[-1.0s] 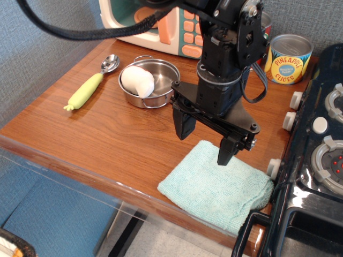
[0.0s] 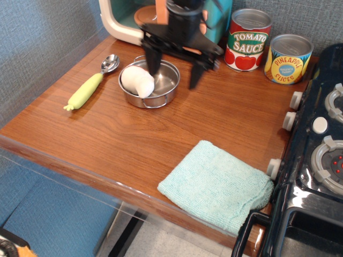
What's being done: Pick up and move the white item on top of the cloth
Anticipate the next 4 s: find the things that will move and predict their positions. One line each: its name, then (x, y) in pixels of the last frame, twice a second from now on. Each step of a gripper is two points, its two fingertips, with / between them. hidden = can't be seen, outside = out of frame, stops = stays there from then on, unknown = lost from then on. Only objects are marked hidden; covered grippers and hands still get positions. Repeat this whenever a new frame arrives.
white plush mushroom: (138, 81) (138, 81) (138, 81) (140, 80) (138, 76) (170, 74) (210, 116) (224, 139) (219, 160)
black robot gripper: (153, 74)/(192, 88) (132, 69)/(169, 77) (121, 77)/(157, 82) (124, 81)/(152, 85) (128, 77)/(148, 80) (157, 73)/(179, 79) (197, 114)/(220, 124) (207, 130)/(237, 147) (196, 124)/(237, 146)

